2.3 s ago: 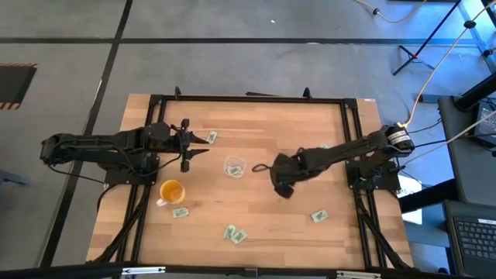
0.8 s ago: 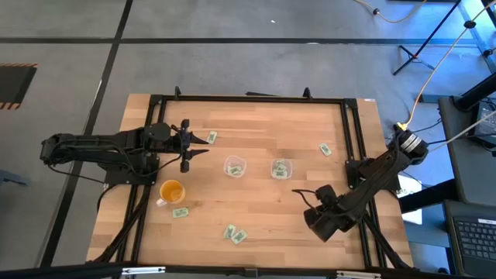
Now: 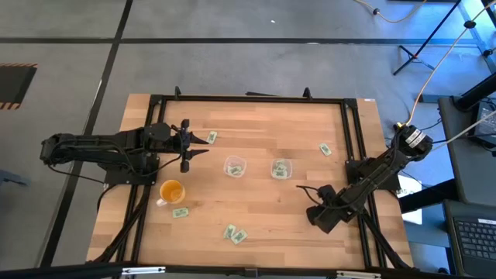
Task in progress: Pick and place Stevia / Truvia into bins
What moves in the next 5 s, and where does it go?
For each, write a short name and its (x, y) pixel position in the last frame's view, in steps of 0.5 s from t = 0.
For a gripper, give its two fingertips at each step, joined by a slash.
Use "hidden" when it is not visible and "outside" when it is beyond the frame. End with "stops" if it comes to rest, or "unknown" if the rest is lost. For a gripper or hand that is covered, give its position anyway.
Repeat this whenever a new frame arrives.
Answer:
robot's right gripper: (323, 214)/(328, 212) (323, 214)/(326, 213) (323, 213)/(323, 213) (302, 186)/(302, 186) (287, 161)/(287, 161) (283, 165)/(283, 165) (282, 167)/(285, 165) (303, 158)/(308, 154) (320, 152)/(326, 149) (323, 153)/(329, 150) (324, 155)/(329, 153)

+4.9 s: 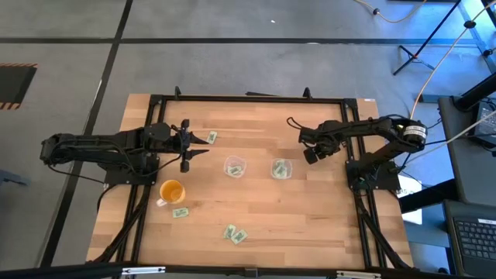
robot's left gripper: (209, 144)/(209, 150) (209, 144)/(209, 150) (209, 144)/(209, 150) (209, 144)/(209, 150) (209, 144)/(209, 150) (209, 144)/(209, 150) (208, 140)/(209, 146) (195, 137)/(197, 142) (193, 140)/(197, 146) (185, 144)/(189, 150) (188, 149)/(191, 155)
robot's right gripper: (324, 155)/(330, 152) (324, 155)/(328, 153) (326, 154)/(326, 154) (307, 149)/(307, 149) (281, 163)/(281, 163) (281, 170)/(281, 170) (281, 173)/(283, 170) (284, 157)/(287, 152) (282, 138)/(284, 133) (284, 141)/(286, 136) (284, 143)/(286, 138)

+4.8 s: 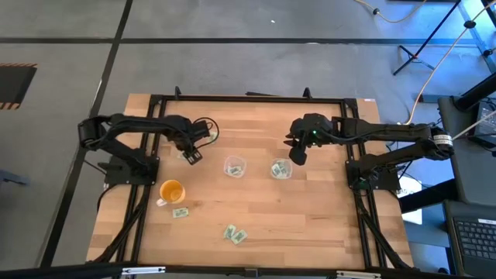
green and white sweetener packet: (184, 156) (185, 156) (186, 158) (188, 154) hidden hidden hidden hidden (233, 167) stops
robot's left gripper: (185, 147)/(189, 153) (188, 152)/(191, 158) (189, 155)/(190, 158) (191, 152)/(192, 153) (222, 151)/(222, 151) (237, 166)/(237, 167) (237, 165)/(237, 166) (234, 157)/(233, 162) (214, 135)/(216, 139) (209, 134)/(212, 138) (211, 138)/(214, 142)

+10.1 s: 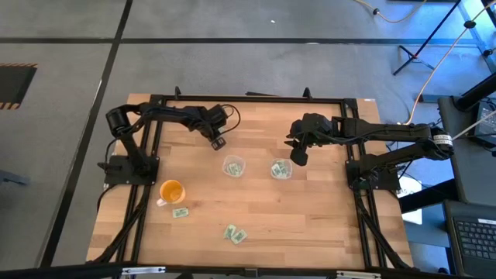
green and white sweetener packet: (218, 133) hidden hidden hidden hidden (238, 164) stops
robot's left gripper: (215, 136)/(216, 136) (223, 137)/(223, 137) (234, 170)/(234, 170) (234, 168)/(234, 169) (235, 162)/(235, 165) (229, 181)/(228, 186) (210, 207)/(207, 213) (195, 210)/(192, 216) (188, 208)/(184, 212) stops

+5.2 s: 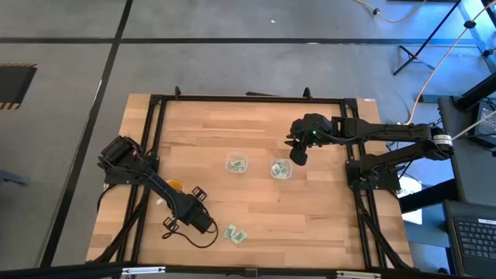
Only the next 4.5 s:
robot's left gripper: (187, 210)/(186, 211) (192, 208)/(191, 209) (207, 199)/(206, 200) (241, 163)/(241, 165) (239, 157)/(239, 159) (239, 156)/(239, 160) (238, 168)/(236, 173) (235, 207)/(230, 214) (238, 223)/(234, 228) (235, 227)/(233, 231)

